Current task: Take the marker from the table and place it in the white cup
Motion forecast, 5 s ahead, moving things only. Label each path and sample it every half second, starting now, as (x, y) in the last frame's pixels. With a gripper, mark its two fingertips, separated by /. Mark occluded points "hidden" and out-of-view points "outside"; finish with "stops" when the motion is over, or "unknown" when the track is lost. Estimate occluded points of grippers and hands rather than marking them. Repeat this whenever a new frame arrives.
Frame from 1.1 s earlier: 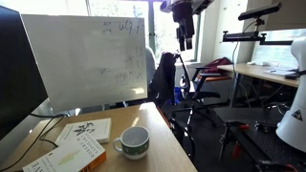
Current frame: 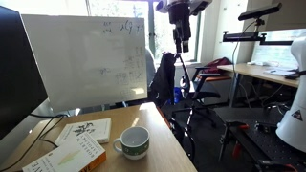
gripper: (178, 53)/(185, 53) (150, 95)/(154, 105) (135, 142)/(137, 163) outside outside outside outside outside outside outside (118, 146)/(117, 149)

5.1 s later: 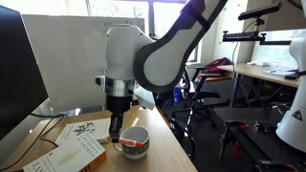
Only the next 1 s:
red marker: (125, 142) (126, 137) (127, 132)
gripper: (116, 139)/(115, 142) (115, 122)/(114, 124) (120, 124)/(119, 127)

